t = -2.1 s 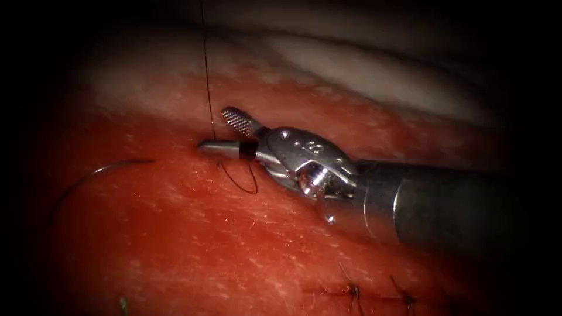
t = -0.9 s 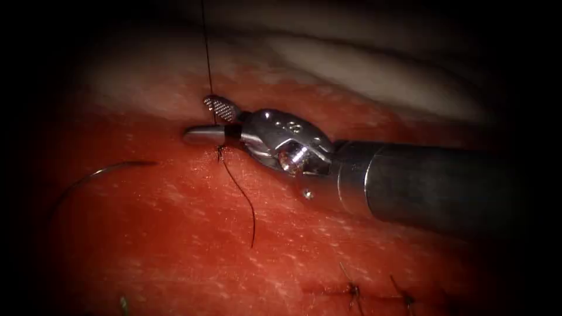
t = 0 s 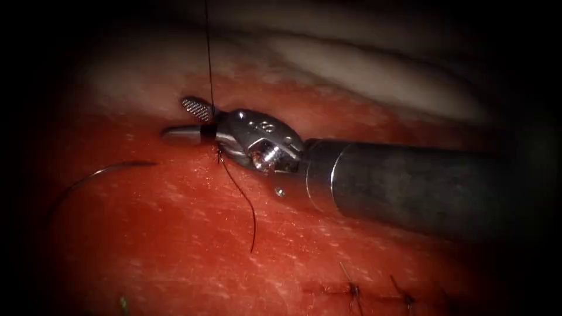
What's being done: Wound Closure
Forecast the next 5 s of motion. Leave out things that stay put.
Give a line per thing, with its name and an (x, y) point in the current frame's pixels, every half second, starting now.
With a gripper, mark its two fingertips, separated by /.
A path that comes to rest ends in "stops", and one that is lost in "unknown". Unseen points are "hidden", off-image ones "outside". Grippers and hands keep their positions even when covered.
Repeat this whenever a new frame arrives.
long black suture thread: (214, 130) (204, 106) (212, 77) (258, 78) (277, 93) (253, 94) (248, 95) stops
short black suture tail: (252, 211) (253, 212) (255, 213) (255, 213) (255, 213) (255, 213) (255, 213) (255, 213) (255, 213) (211, 186) (182, 166)
left gripper: outside outside outside outside (275, 50)/(271, 68) (251, 122)/(241, 158) (258, 172)/(244, 209) (274, 217)/(256, 250) (276, 235)/(266, 254) (226, 193)/(224, 203) (196, 164)/(194, 175)
right gripper: (183, 100)/(162, 133) (187, 95)/(168, 131) (241, 93)/(224, 130) (320, 103)/(302, 139) (331, 113)/(313, 152) (335, 119)/(318, 161) (338, 122)/(322, 165) (342, 125)/(326, 168) (342, 126)/(326, 169) (298, 133)/(285, 179) (235, 139)/(223, 188)

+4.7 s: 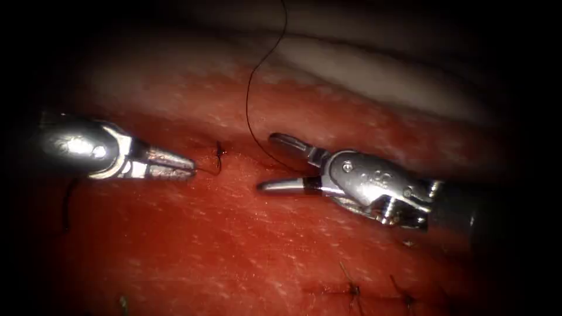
short black suture tail: (182, 168) (182, 165) (180, 167) (176, 172) (191, 206) (218, 259) (245, 312) (241, 306) stops
left gripper: (195, 165)/(193, 176) (196, 164)/(194, 174) (197, 166)/(195, 176) (199, 171)/(196, 181) (214, 203)/(209, 213) (239, 253)/(230, 264) (264, 304)/(250, 315) (165, 178)/(154, 226) (123, 107)/(117, 145) (136, 142)/(133, 176) (158, 154)/(153, 162)
right gripper: (270, 137)/(257, 186) (212, 140)/(201, 189) (182, 145)/(174, 183) (171, 152)/(167, 171) (207, 153)/(204, 176) (275, 151)/(270, 192) (342, 149)/(335, 207) (342, 148)/(335, 206) (328, 147)/(320, 205) (324, 147)/(317, 205) (313, 149)/(304, 207)

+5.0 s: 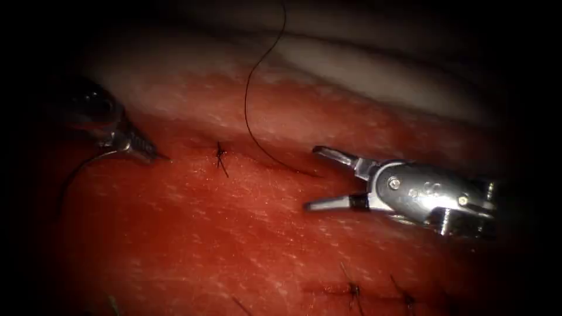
curved suture needle: (98, 161) (207, 118) (221, 120) (224, 117) (245, 126) (309, 126) (313, 104) (286, 97) (261, 99) (246, 94) (244, 85)
long black suture thread: (248, 95) (246, 112) (246, 116) (246, 116) (215, 213) (217, 229) (220, 209) (209, 201) (203, 199) stops
left gripper: (158, 154)/(153, 162) (265, 88)/(263, 103) (278, 89)/(278, 106) (280, 85)/(280, 103) (236, 33)/(237, 73) (226, 55)/(230, 88) (249, 78)/(258, 101) (267, 94)/(281, 116) (262, 111)/(277, 128) (244, 111)/(256, 123) (238, 97)/(246, 107)
right gripper: (313, 149)/(304, 207) (263, 167)/(238, 203) (228, 160)/(203, 187) (189, 166)/(181, 176) (223, 171)/(217, 180) (302, 127)/(298, 141) (333, 95)/(333, 90) (324, 86)/(325, 71) (308, 86)/(309, 70) (297, 82)/(298, 67) (288, 102)/(300, 64)

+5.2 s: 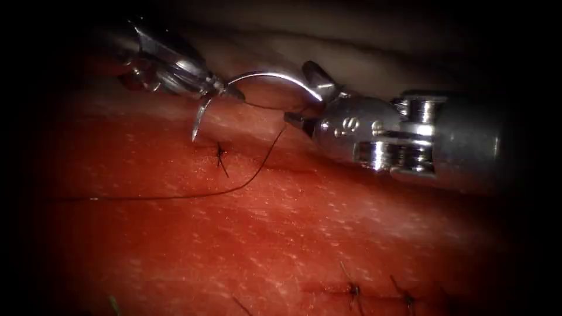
curved suture needle: (246, 82) (229, 65) (219, 55) (228, 66) (244, 85) (247, 90) (254, 95) (352, 59) (343, 65) (290, 94) (276, 109)
long black suture thread: (203, 195) (224, 186) (243, 156) (252, 121) (256, 126) (271, 130) (282, 128) (263, 122) (258, 108) (266, 92) (271, 86)
left gripper: (239, 91)/(245, 100) (225, 79)/(230, 86) (218, 74)/(221, 80) (231, 88)/(234, 95) (249, 109)/(252, 113) (254, 118)/(255, 116) (256, 117)/(257, 117) (237, 103)/(234, 129) (255, 149)/(253, 174) (270, 185)/(268, 203) (261, 196)/(259, 212)
right gripper: (284, 117)/(305, 64) (287, 111)/(279, 129) (302, 98)/(277, 154) (310, 75)/(283, 121) (287, 58)/(263, 97) (270, 56)/(256, 80) (261, 55)/(255, 66) (358, 28)/(353, 37) (350, 28)/(344, 39) (291, 53)/(286, 66) (269, 72)/(265, 87)

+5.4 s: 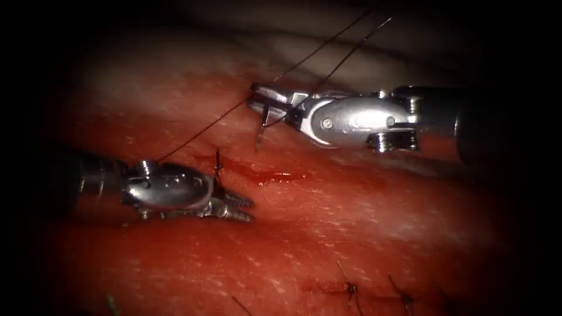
curved suture needle: (264, 122) (258, 137) (250, 153) (238, 174) (234, 181) (239, 179) (241, 181) (243, 186) (245, 180) (250, 156) (254, 137)
long black suture thread: (275, 81) (292, 64) (302, 47) (280, 34) (277, 25) (289, 23) (302, 37) (316, 63) (325, 77) (327, 75) (328, 73)
left gripper: (255, 205)/(252, 219) (250, 203)/(249, 217) (246, 202)/(245, 216) (243, 200)/(243, 215) (242, 199)/(242, 215) (242, 200)/(241, 216) (242, 201)/(241, 217) (242, 202)/(241, 218) (244, 203)/(242, 218) (248, 203)/(247, 218) (252, 203)/(251, 218)
right gripper: (251, 87)/(248, 103) (245, 105)/(241, 120) (237, 124)/(233, 139) (224, 143)/(220, 160) (220, 153)/(214, 171) (226, 153)/(219, 172) (231, 160)/(225, 177) (235, 171)/(232, 186) (238, 166)/(236, 180) (240, 136)/(239, 151) (242, 112)/(241, 129)

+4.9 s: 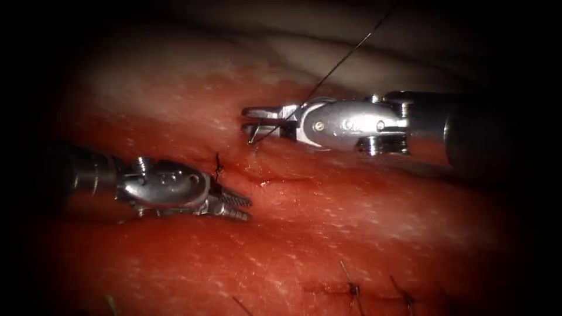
curved suture needle: (255, 136) (251, 140) (248, 147) (246, 155) (248, 160) (249, 166) (250, 172) (254, 160) stops
long black suture thread: (329, 73) (324, 73) (312, 72) (295, 65) (286, 52) (277, 39) (277, 28) (280, 34) stops
left gripper: (251, 204)/(250, 218) (253, 201)/(253, 217) (253, 200)/(252, 216) (249, 198)/(247, 214) (247, 196)/(245, 213) (246, 194)/(244, 211) (240, 191)/(239, 210) (246, 174)/(244, 199) (255, 180)/(248, 212) (261, 184)/(250, 215) (267, 187)/(260, 211)
right gripper: (242, 111)/(241, 128) (238, 115)/(238, 131) (232, 119)/(233, 135) (228, 125)/(229, 140) (231, 131)/(230, 144) (233, 137)/(231, 148) (234, 146)/(237, 161) (257, 121)/(260, 142) (268, 116)/(273, 139) stops

